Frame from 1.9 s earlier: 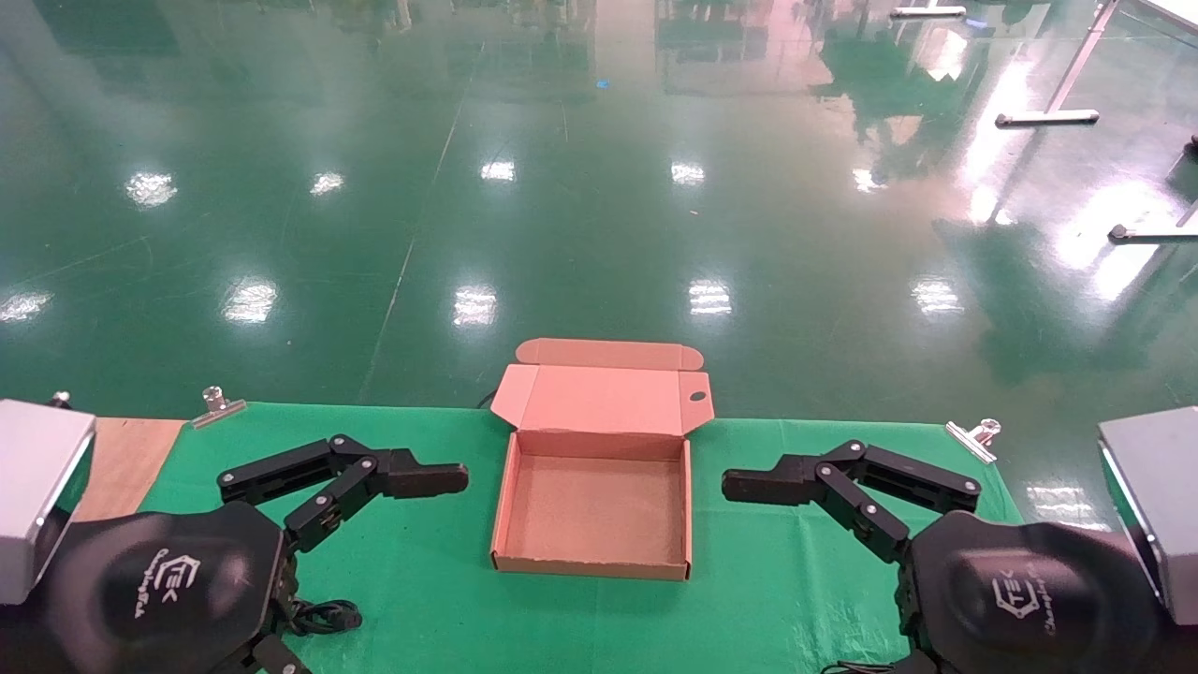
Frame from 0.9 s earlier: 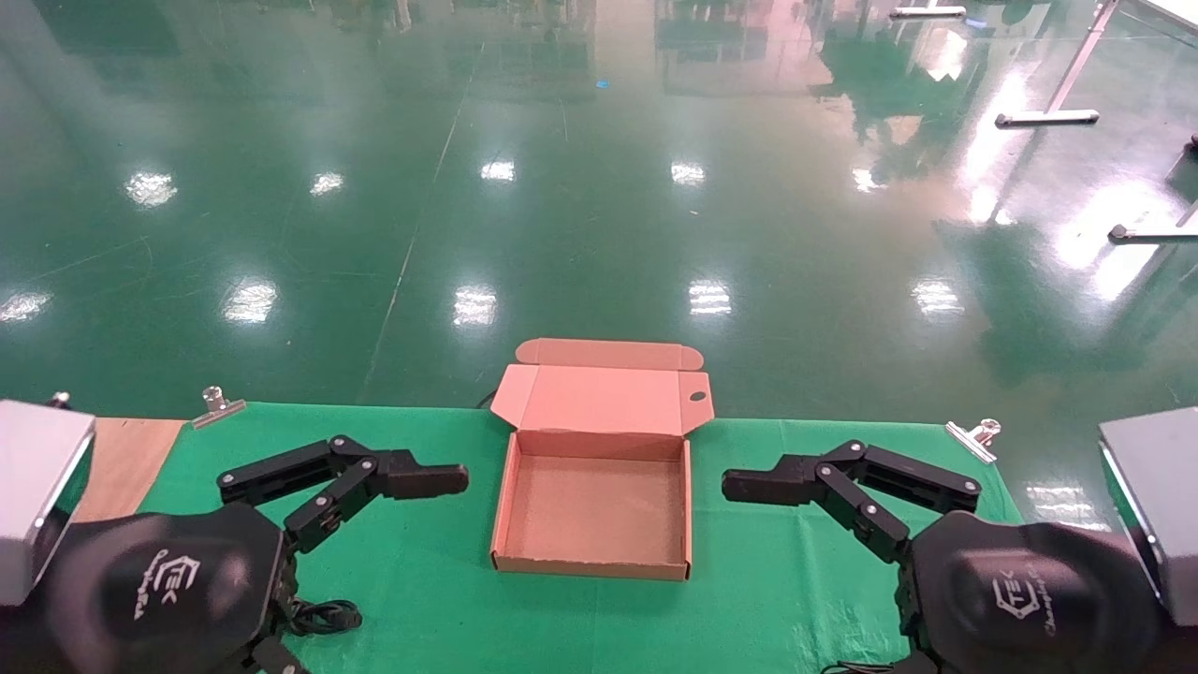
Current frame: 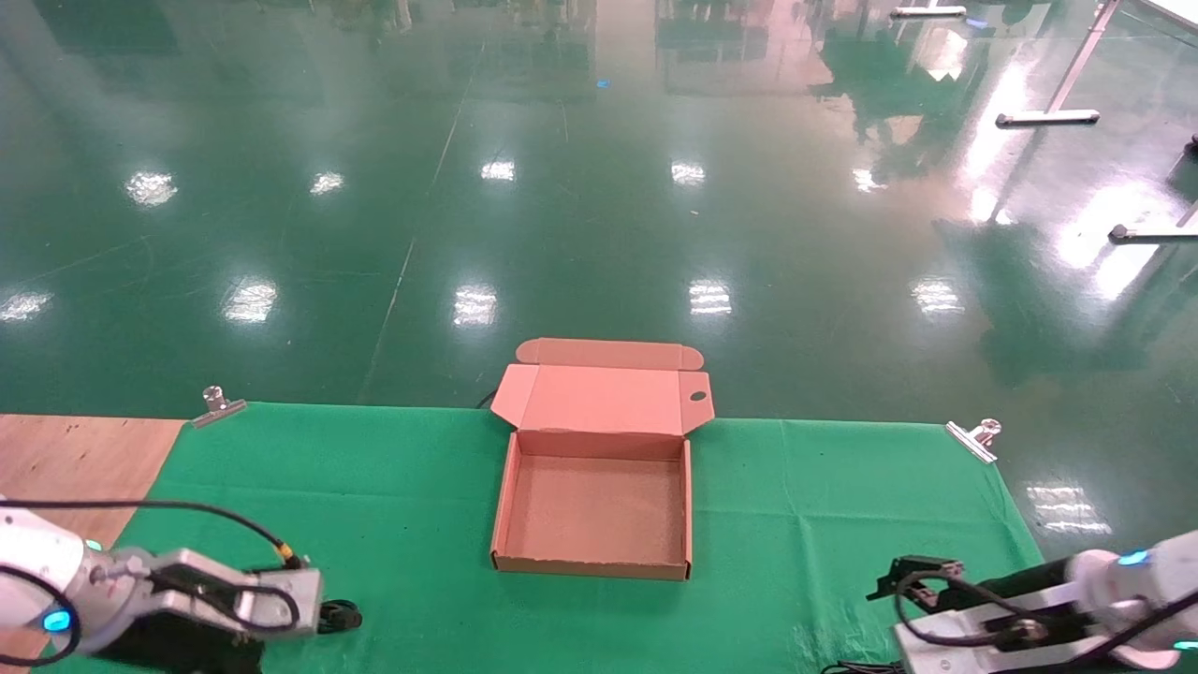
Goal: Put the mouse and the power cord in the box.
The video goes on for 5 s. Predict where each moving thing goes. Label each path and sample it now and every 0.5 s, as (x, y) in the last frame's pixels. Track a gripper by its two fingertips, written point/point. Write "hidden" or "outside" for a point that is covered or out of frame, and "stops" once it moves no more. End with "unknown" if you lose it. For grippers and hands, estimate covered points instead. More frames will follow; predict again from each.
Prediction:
black bundled power cord: (298, 616) (298, 616) (299, 605) (299, 607) (300, 614) (311, 625) (374, 519) (550, 354) (586, 369) (594, 405) (606, 467)
black wired mouse: (880, 672) (880, 672) (880, 672) (880, 672) (880, 672) (888, 669) (912, 601) (747, 395) (715, 382) (715, 449) (732, 459)
robot's left gripper: outside/(337, 602) (286, 627)/(291, 556) (280, 622)/(283, 553) (285, 636)/(290, 576) (288, 633)/(291, 600) (302, 623)/(305, 605) (379, 520)/(384, 503) (516, 376)/(522, 359) (585, 371)/(588, 355) (589, 411)/(589, 397) (602, 478)/(602, 465)
robot's right gripper: outside/(866, 616) outside/(845, 618) outside/(840, 619) outside/(847, 638) outside/(843, 663) (851, 667)/(846, 654) (829, 538)/(826, 527) (735, 368)/(733, 357) (705, 347)/(703, 336) (700, 379)/(697, 368) (695, 404)/(693, 393)

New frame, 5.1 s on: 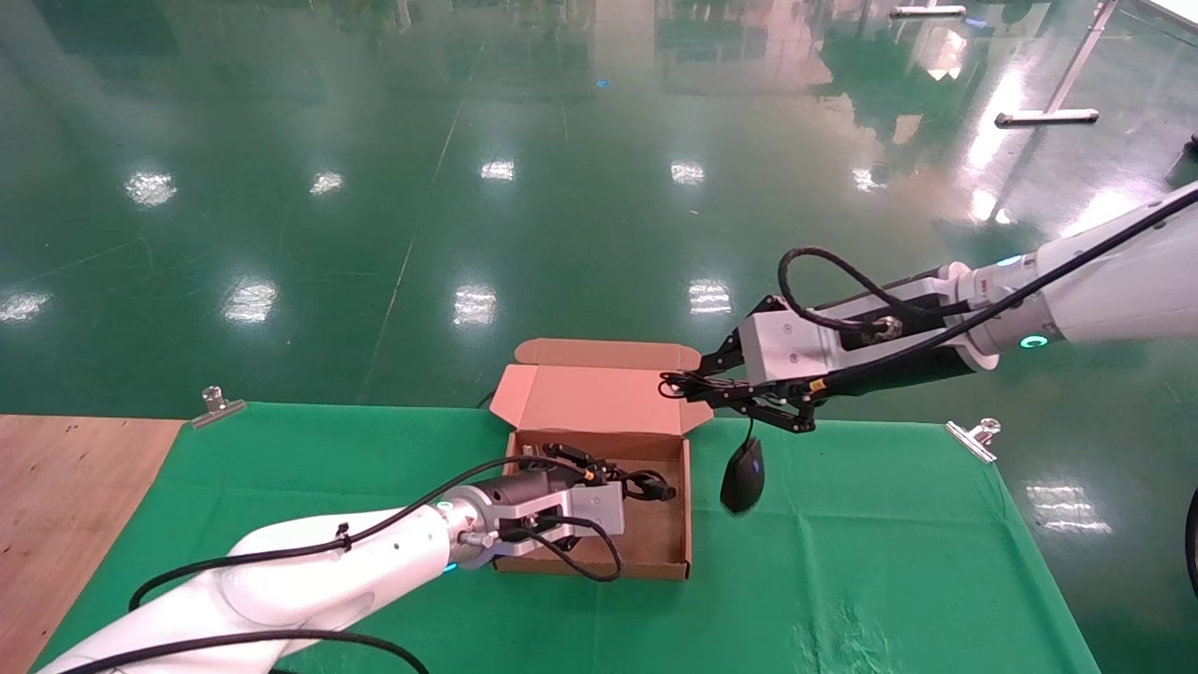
black bundled power cord: (608, 481) (614, 509) (613, 506) stops
black wired mouse: (736, 459) (702, 440) (679, 457) (656, 475) (633, 492) stops
robot's left gripper: (605, 484)/(604, 469) (610, 487)/(607, 462) (547, 489)/(536, 437) (451, 493)/(427, 424) (402, 488)/(370, 419) (395, 488)/(363, 421) (401, 485)/(369, 418) (428, 468)/(393, 396) (446, 466)/(414, 382) (451, 512)/(430, 401) (447, 638)/(446, 480)
robot's right gripper: (693, 407)/(691, 396) (667, 404)/(664, 393) (615, 410)/(613, 400) (601, 441)/(599, 432) (584, 489)/(582, 480) (576, 520)/(573, 509) (579, 527)/(573, 500) (572, 562)/(574, 499) (581, 572)/(600, 485) (626, 585)/(649, 478) outside/(720, 518)

